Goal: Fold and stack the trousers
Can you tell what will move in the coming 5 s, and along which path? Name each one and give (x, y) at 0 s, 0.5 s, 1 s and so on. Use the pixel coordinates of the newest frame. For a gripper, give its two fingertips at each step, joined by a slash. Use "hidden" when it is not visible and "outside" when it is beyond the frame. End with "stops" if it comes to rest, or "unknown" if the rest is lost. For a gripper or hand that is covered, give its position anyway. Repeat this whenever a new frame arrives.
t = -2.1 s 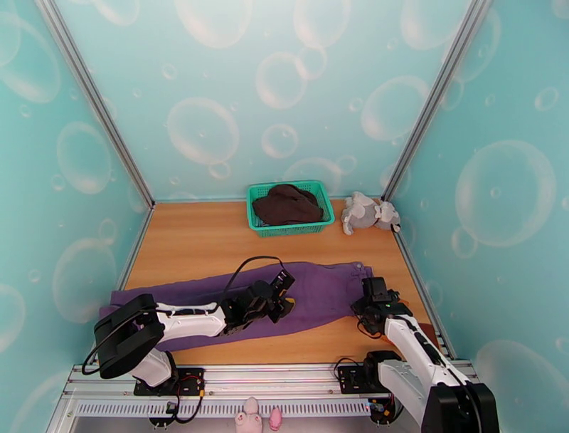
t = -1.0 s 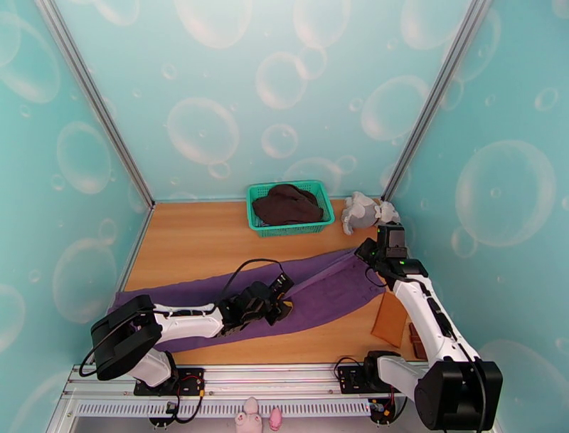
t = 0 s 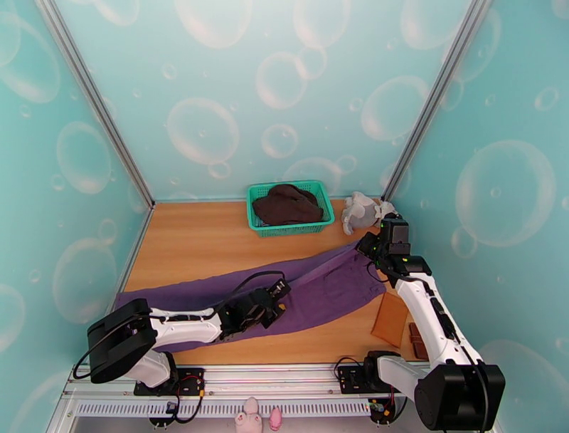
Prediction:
purple trousers: (246, 301) (246, 301) (245, 303) (244, 306) (242, 306) (233, 305) (230, 304) stops
left gripper: (284, 306)/(282, 311) (276, 311)/(274, 315) (281, 325)/(279, 329) (282, 328)/(281, 332) (273, 295)/(272, 302) (260, 293)/(260, 300) (264, 294)/(265, 301) (269, 295)/(269, 303) (272, 294)/(272, 302) (274, 293)/(274, 301) (278, 293)/(278, 301)
right gripper: (357, 246)/(359, 249) (357, 246)/(359, 249) (365, 260)/(366, 264) (363, 263)/(363, 269) (330, 268)/(329, 275) (332, 274)/(331, 281) (335, 283)/(335, 289) (339, 291)/(340, 297) (343, 283)/(344, 289) (345, 267)/(345, 273) (337, 262)/(336, 268)

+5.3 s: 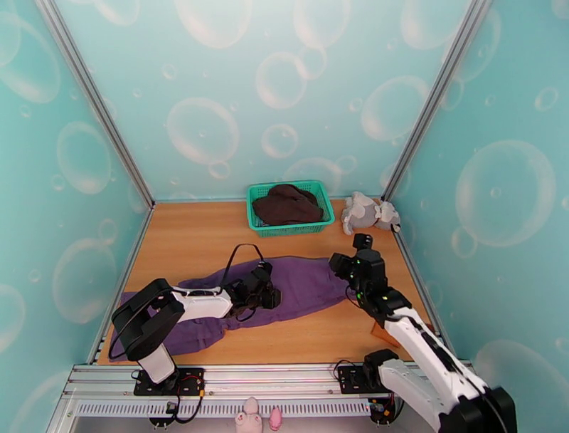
purple trousers: (226, 302) (226, 303) (226, 303) (231, 301) (243, 299) (256, 296) (260, 290) (264, 284) stops
left gripper: (280, 293)/(280, 301) (276, 298)/(276, 306) (269, 290)/(269, 298) (239, 280)/(240, 288) (212, 282)/(212, 289) (200, 290)/(199, 295) (202, 293)/(201, 298) (204, 295)/(202, 300) stops
right gripper: (332, 258)/(331, 266) (327, 266)/(326, 274) (317, 262)/(316, 269) (315, 256)/(315, 263) (328, 253)/(327, 259) (326, 253)/(325, 259) (289, 272)/(288, 278) (252, 292)/(251, 297) (231, 305)/(229, 309) stops

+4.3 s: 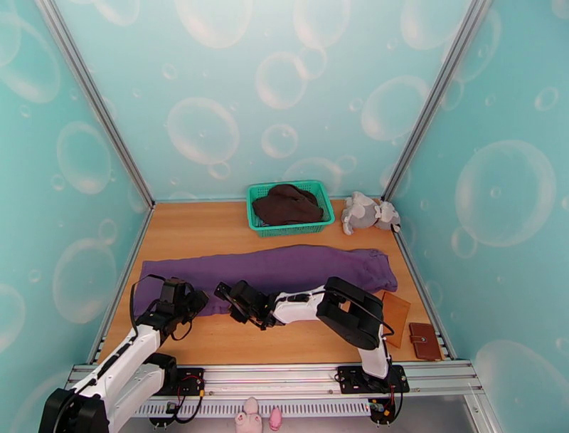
left gripper: (207, 298)/(205, 302) (208, 296)/(206, 300) (209, 295)/(207, 298) (214, 296)/(212, 299) (211, 292)/(209, 296) (204, 297)/(202, 300) (203, 291)/(202, 295) (202, 286)/(201, 291) (202, 281)/(201, 286) (183, 272)/(182, 278) (158, 278)/(150, 298)
right gripper: (231, 306)/(229, 311) (229, 303)/(227, 308) (227, 300)/(225, 305) (225, 297)/(224, 301) (225, 296)/(224, 300) (226, 298)/(225, 303) (237, 292)/(236, 298) (249, 285)/(247, 293) (260, 278)/(259, 288) (267, 273)/(265, 283) (283, 271)/(277, 284)

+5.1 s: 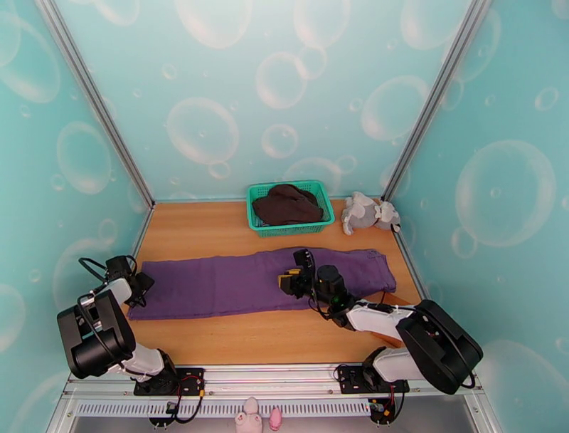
purple trousers: (260, 282) (260, 282) (260, 282) (260, 282) (250, 277) (243, 281) (259, 280) (269, 279) stops
left gripper: (152, 280)/(143, 303) (156, 275)/(146, 301) (156, 275)/(146, 299) (152, 278)/(146, 296) (131, 259)/(127, 272) (127, 261)/(124, 274) (208, 260)/(203, 270) (260, 263)/(254, 271) (257, 269)/(254, 277) (249, 277)/(248, 284) (264, 286)/(263, 293)
right gripper: (287, 271)/(279, 284) (285, 270)/(277, 282) (285, 270)/(277, 282) (286, 269)/(278, 282) (291, 265)/(275, 281) (290, 266)/(274, 282) (291, 266)/(275, 281) (292, 265)/(276, 280) (295, 264)/(279, 278) stops

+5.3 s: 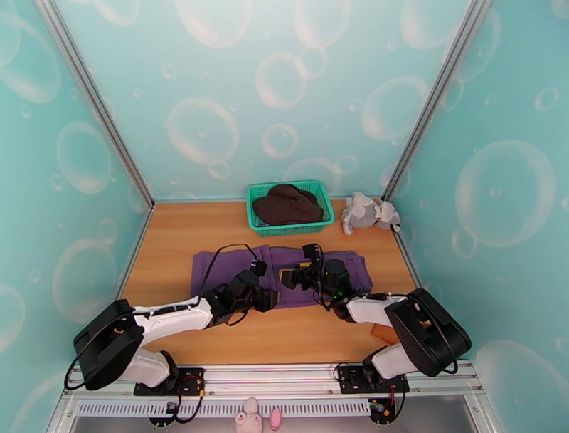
purple trousers: (272, 279) (272, 279) (272, 279) (271, 278) (271, 277) (271, 277) (271, 277) (271, 277) (271, 277) (270, 277) (259, 274)
left gripper: (277, 295)/(276, 302) (236, 268)/(236, 275) (214, 267)/(213, 274) (213, 257)/(211, 263) (211, 255)/(209, 261) (209, 274)/(207, 280) (201, 275)/(200, 282) (193, 263)/(194, 270) (198, 271)/(199, 278) (195, 271)/(196, 277) (190, 257)/(190, 263)

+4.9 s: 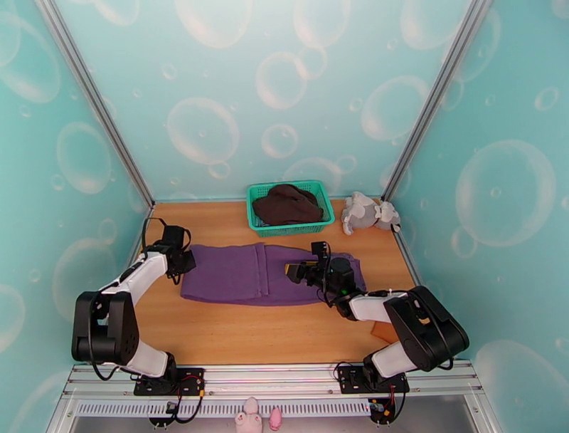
purple trousers: (266, 274) (232, 274) (198, 273) (199, 273) (208, 273) (216, 274) (224, 274) (230, 274) stops
left gripper: (194, 259)/(194, 266) (176, 247)/(175, 253) (157, 235)/(156, 241) (170, 233)/(169, 239) (191, 233)/(189, 240) (216, 236)/(214, 242) (238, 243)/(236, 249) (257, 252)/(254, 258) (271, 255)/(269, 260) (274, 257)/(271, 262) (263, 249)/(262, 256)
right gripper: (301, 262)/(286, 270) (296, 265)/(284, 273) (290, 268)/(282, 276) (281, 271)/(275, 279) (270, 274)/(267, 282) (265, 275)/(264, 283) (263, 273)/(262, 281) (261, 272)/(260, 280) (267, 271)/(266, 279) (281, 268)/(279, 276) (288, 266)/(281, 276)

